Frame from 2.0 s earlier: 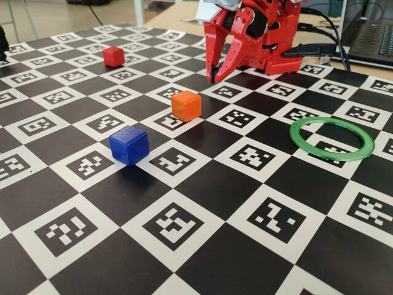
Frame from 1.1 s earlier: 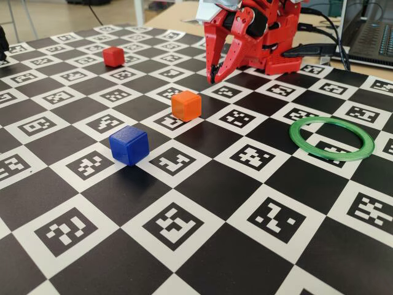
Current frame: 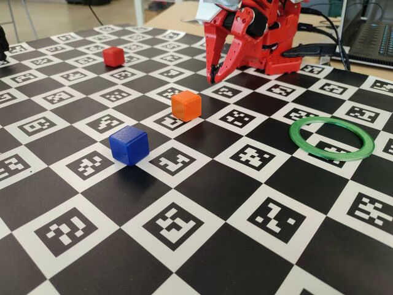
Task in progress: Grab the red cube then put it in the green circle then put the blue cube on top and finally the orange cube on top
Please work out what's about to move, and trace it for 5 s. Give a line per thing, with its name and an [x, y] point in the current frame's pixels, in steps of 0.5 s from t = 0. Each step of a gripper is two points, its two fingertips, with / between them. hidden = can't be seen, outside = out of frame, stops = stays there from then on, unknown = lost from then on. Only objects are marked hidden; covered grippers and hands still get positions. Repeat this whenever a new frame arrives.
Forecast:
red robot gripper: [211, 83]/[217, 82] [211, 83]/[217, 82] [213, 84]/[219, 82] outside outside outside outside [89, 23]/[122, 17] [93, 54]/[125, 45] [92, 64]/[125, 56] [92, 67]/[125, 57]

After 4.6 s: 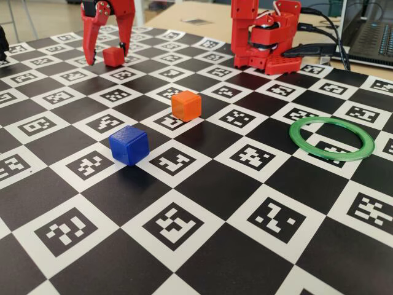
red cube: [114, 57] [114, 57] [114, 57] [115, 57] [119, 56] [122, 22] hidden [231, 2] [299, 22] [331, 59] [333, 85]
red robot gripper: [91, 65]/[125, 57] [93, 67]/[125, 57] [95, 69]/[125, 58] [105, 67]/[123, 58] [110, 66]/[125, 57] [111, 31]/[128, 23] outside [214, 8]/[239, 3] [285, 39]/[305, 26] [316, 76]/[335, 61] [319, 103]/[336, 87]

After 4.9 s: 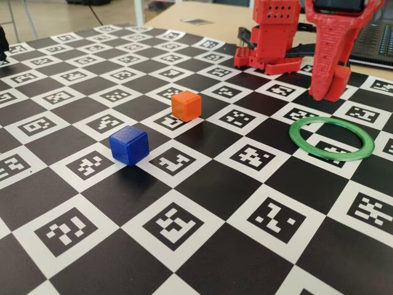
red cube: [332, 82] [337, 95] [341, 108] [336, 113] [331, 119] [331, 122] [332, 123] stops
red robot gripper: [317, 100]/[335, 84] [324, 112]/[340, 96] [330, 124]/[344, 108] [325, 130]/[339, 114] [319, 135]/[334, 119] [319, 138]/[334, 122] [321, 140]/[335, 124] [320, 141]/[335, 125] [321, 144]/[338, 124] [318, 128]/[336, 108] [305, 100]/[325, 82]

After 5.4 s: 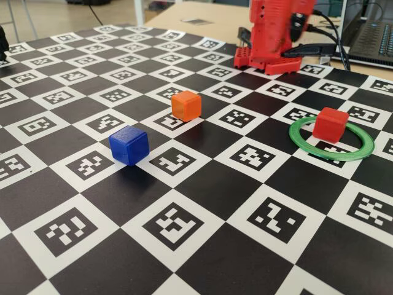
blue cube: [129, 146] [129, 146] [129, 146] [129, 146] [129, 146] [129, 146] [129, 146] [133, 144] [141, 82] [186, 1] [295, 12]
red robot gripper: [271, 60]/[295, 41] [158, 58]/[193, 43] [129, 95]/[174, 75] [100, 132]/[155, 108] [94, 164]/[150, 136] [90, 174]/[146, 145] [110, 168]/[146, 146] [117, 163]/[146, 145] [124, 100]/[156, 85] [166, 12]/[201, 2] [279, 28]/[303, 14]

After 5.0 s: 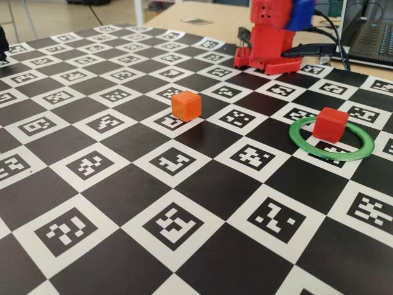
blue cube: [295, 12] [344, 32] [341, 75] [349, 92] [342, 96] [340, 100] stops
red robot gripper: [279, 28]/[303, 14] [331, 50]/[348, 36] [330, 92]/[345, 76] [340, 109]/[351, 92] [333, 114]/[345, 97] [330, 117]/[343, 100] [329, 118]/[341, 102] [327, 119]/[340, 102] [325, 122]/[342, 101] [316, 91]/[336, 71] [305, 36]/[325, 20]

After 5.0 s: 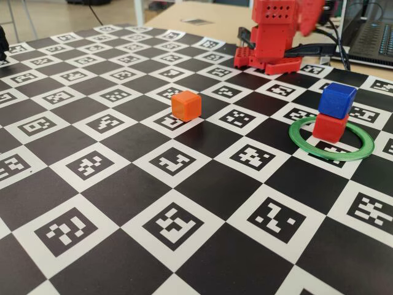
orange cube: [186, 106] [186, 106] [186, 106] [186, 106] [186, 106] [186, 106] [186, 106] [186, 106] [186, 106] [187, 100] [186, 73]
red robot gripper: [305, 36]/[325, 20] [186, 14]/[231, 12] [173, 58]/[216, 47] [165, 97]/[205, 79] [161, 116]/[202, 97] [157, 120]/[200, 101] [152, 123]/[198, 105] [151, 124]/[198, 107] [156, 123]/[199, 107] [172, 114]/[198, 101] [171, 87]/[199, 74]

